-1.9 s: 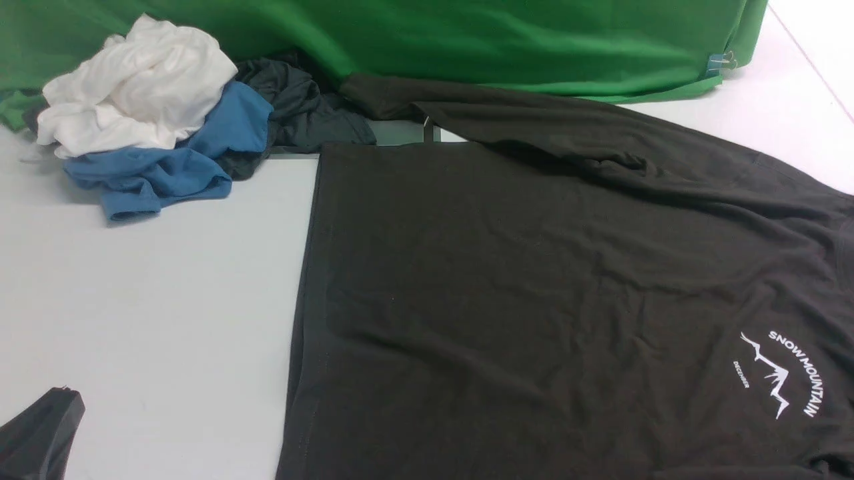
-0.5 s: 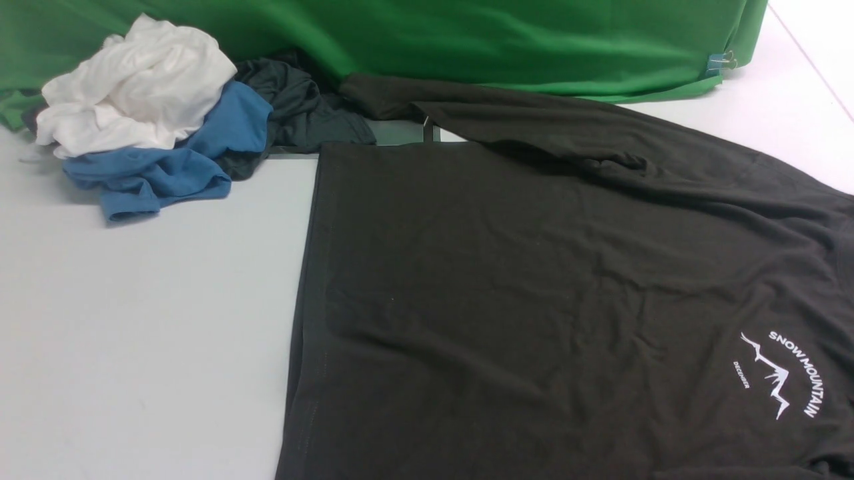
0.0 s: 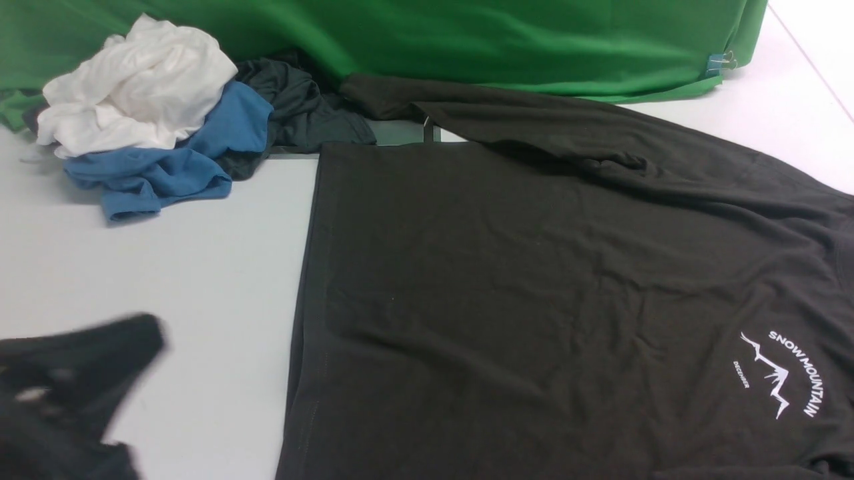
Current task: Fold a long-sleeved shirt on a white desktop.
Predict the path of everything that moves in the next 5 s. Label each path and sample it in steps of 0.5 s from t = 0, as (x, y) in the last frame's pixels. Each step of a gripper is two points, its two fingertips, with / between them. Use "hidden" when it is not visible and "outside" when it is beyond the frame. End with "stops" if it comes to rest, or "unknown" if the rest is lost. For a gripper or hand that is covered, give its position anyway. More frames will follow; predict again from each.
robot's left gripper: (159, 335)/(161, 336) outside outside outside outside outside outside outside outside (441, 422)/(444, 427) (408, 377)/(411, 381)

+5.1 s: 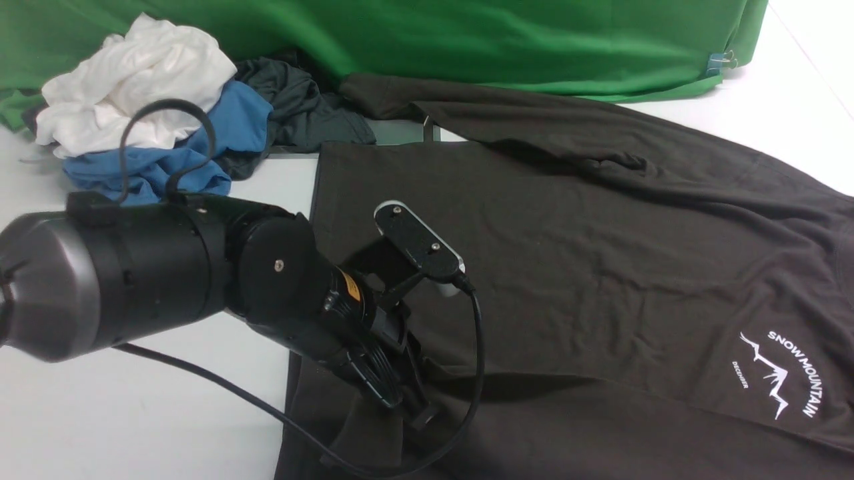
robot's left gripper: (409, 374)/(412, 378) (407, 344)/(410, 348) (366, 273)/(393, 305) (321, 230)/(331, 240) (406, 378)/(407, 380) (297, 270)/(299, 271) (321, 270)/(348, 289) (343, 290)/(366, 310) (359, 305)/(361, 307) (325, 269)/(328, 271) (303, 263)/(335, 286)
robot's right gripper: outside outside outside outside outside outside outside outside outside outside (831, 377)/(853, 357)

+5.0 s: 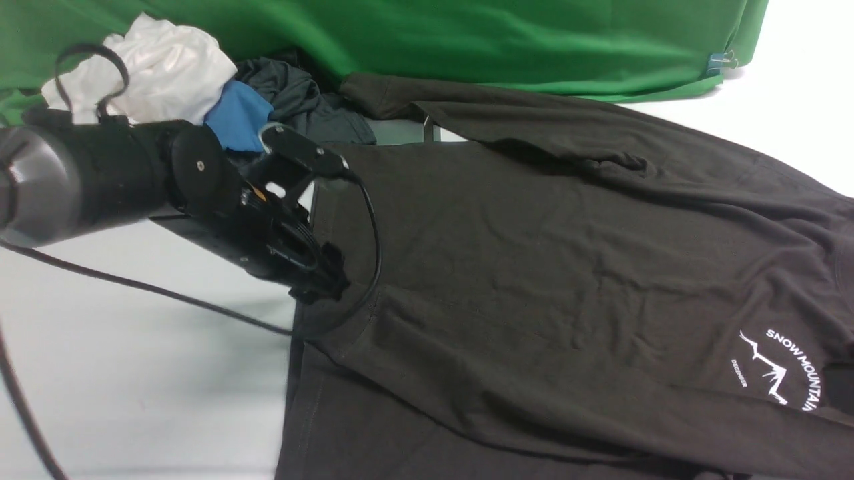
robot's left gripper: (303, 263)/(335, 286) (422, 425)/(423, 427) (437, 474)/(438, 476) (439, 476)/(440, 479) (439, 479)/outside outside outside outside (332, 334)/(333, 336) (311, 301)/(313, 303) (309, 320)/(310, 321)
robot's right gripper: (831, 377)/(853, 357) outside outside outside outside outside outside outside (752, 146)/(780, 149) (585, 72)/(620, 65) (563, 122)/(595, 115)

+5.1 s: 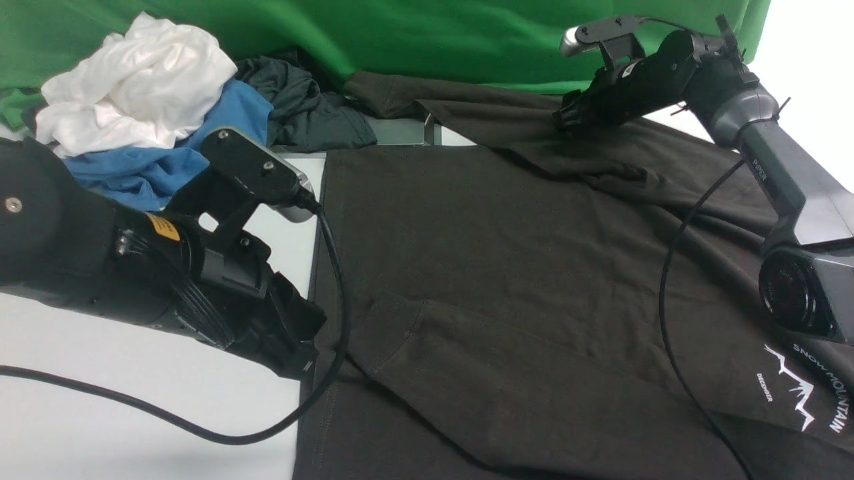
robot's left gripper: (309, 320)/(310, 321) (308, 319)/(310, 321) (303, 307)/(305, 309) (302, 292)/(303, 294) (302, 295)/(304, 296) (304, 299)/(306, 300) (304, 299)/(306, 301) (304, 301)/(305, 303) (300, 295)/(302, 297) (284, 280)/(286, 281) (334, 140)/(336, 140)
robot's right gripper: (562, 122)/(593, 115) (572, 123)/(575, 123) (559, 104)/(562, 103) (549, 190)/(558, 188) (507, 82)/(546, 73) (485, 145)/(514, 134) (481, 136)/(486, 134) (472, 125)/(475, 124) (473, 139)/(476, 138) (439, 161)/(460, 155) (503, 144)/(517, 141)

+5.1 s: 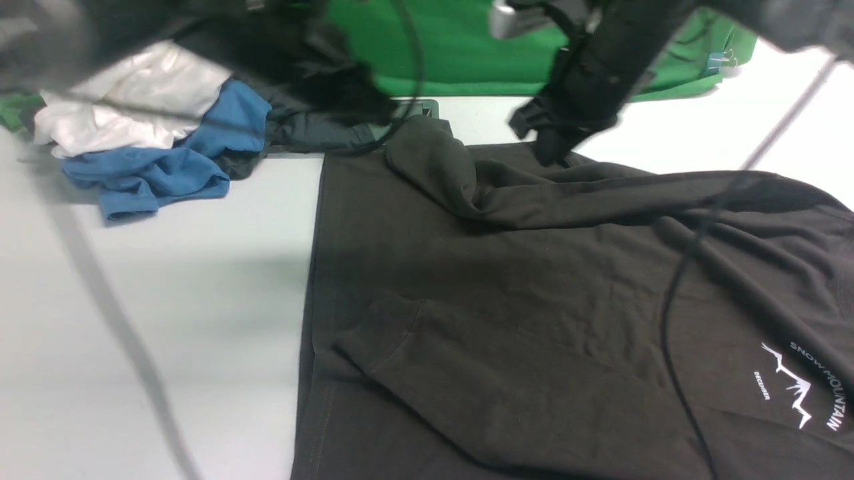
robot's left gripper: (385, 119)/(387, 120) (432, 88)/(459, 102) (431, 121)/(453, 132) (442, 119)/(444, 120) (440, 124)/(442, 125) (378, 189)/(390, 194) (297, 132)/(314, 138) (377, 128)/(388, 154) (401, 182)/(389, 215) (362, 249)/(362, 250) (386, 125)/(395, 161)
robot's right gripper: (542, 156)/(556, 151) (603, 198)/(617, 192) (617, 243)/(632, 237) (614, 252)/(628, 247) (624, 220)/(639, 214) (627, 214)/(641, 208) (621, 201)/(635, 195) (608, 244)/(621, 238) (602, 245)/(616, 238) stops

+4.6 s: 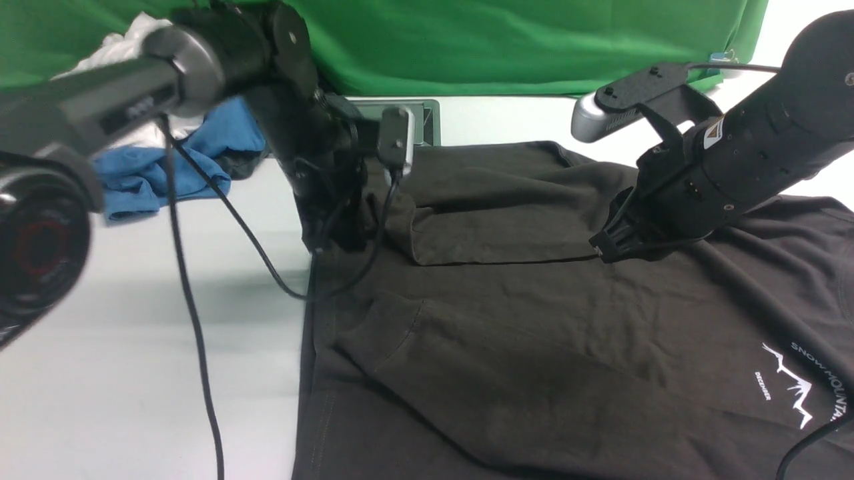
dark long-sleeved shirt: (575, 323) (575, 323) (575, 323) (575, 323) (575, 323) (575, 323) (570, 324) (562, 328) stops
robot's left gripper: (357, 243)/(356, 245) (388, 137)/(404, 170) (391, 174)/(406, 191) (372, 182)/(373, 183) (397, 175)/(404, 182) (420, 225)/(424, 229) (367, 259)/(368, 260) (313, 245)/(314, 246) (281, 201)/(284, 203) (332, 194)/(365, 210) (334, 224)/(340, 228)
robot's right gripper: (601, 246)/(616, 239) (599, 245)/(613, 238) (592, 246)/(606, 240) (590, 255)/(605, 249) (599, 300)/(614, 294) (590, 269)/(606, 262) (535, 212)/(549, 207) (531, 261)/(545, 256) (546, 265)/(561, 261) stops

